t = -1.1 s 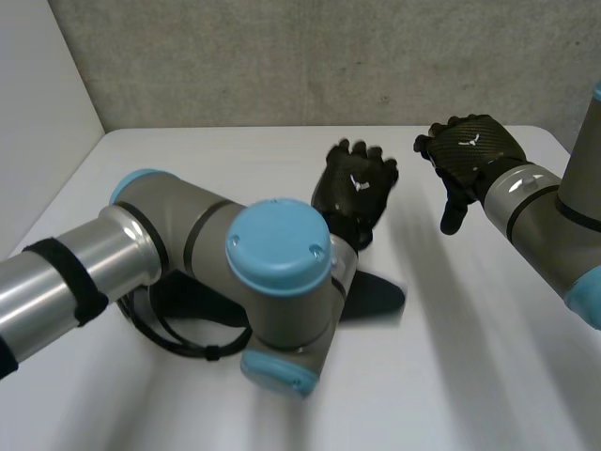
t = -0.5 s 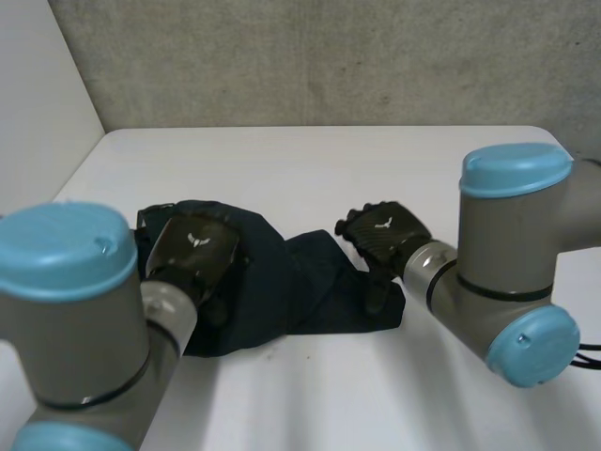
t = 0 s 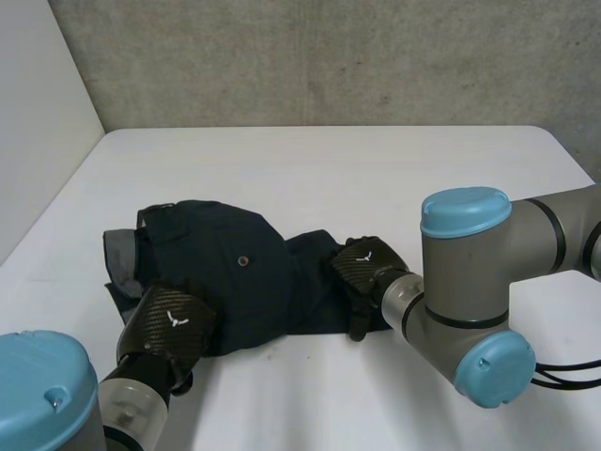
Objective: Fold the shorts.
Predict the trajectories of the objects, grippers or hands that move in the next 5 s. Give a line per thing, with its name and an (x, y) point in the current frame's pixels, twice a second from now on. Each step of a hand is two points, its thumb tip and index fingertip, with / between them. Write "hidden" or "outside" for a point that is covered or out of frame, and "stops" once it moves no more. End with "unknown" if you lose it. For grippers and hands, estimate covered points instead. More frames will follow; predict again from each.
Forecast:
dark shorts: (244, 279) (221, 248) (197, 218) (259, 263) (275, 275) (275, 275) (277, 281) (280, 288) (283, 287) (288, 254) (293, 186)
left robot hand: (183, 385)/(205, 299) (244, 274)/(267, 211) (305, 163)/(329, 123) (299, 242)/(339, 162) (235, 366)/(250, 287) (229, 373)/(233, 330) (222, 334)/(230, 298) (210, 292)/(224, 254) (202, 250)/(220, 211) (204, 213)/(219, 176) (193, 152)/(202, 118)
right robot hand: (356, 336)/(334, 263) (373, 304)/(353, 229) (389, 272)/(372, 195) (431, 255)/(397, 181) (416, 281)/(383, 231) (403, 280)/(375, 250) (404, 299)/(374, 267) (408, 325)/(373, 286) (410, 329)/(373, 285) (406, 247)/(381, 208) (408, 158)/(393, 121)

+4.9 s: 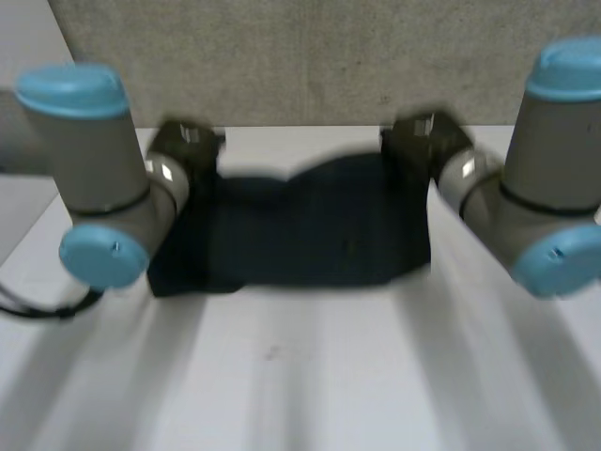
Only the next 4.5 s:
dark shorts: (293, 227) (291, 19) (302, 224) (314, 291) (321, 304) (323, 282) (326, 260) (374, 260) (324, 251) (321, 266)
left robot hand: (207, 183)/(219, 148) (139, 28)/(136, 2) (205, 293)/(216, 260) (196, 345)/(201, 311) (196, 346)/(202, 304) (203, 311)/(216, 260) (210, 277)/(229, 216) (209, 266)/(226, 180) (196, 256)/(211, 167) (276, 225)/(311, 158)
right robot hand: (404, 180)/(387, 146) (424, 68)/(420, 23) (411, 277)/(391, 244) (429, 364)/(398, 330) (439, 381)/(407, 345) (442, 349)/(418, 313) (446, 318)/(429, 281) (507, 274)/(488, 240) (263, 283)/(242, 266) (362, 228)/(334, 164)

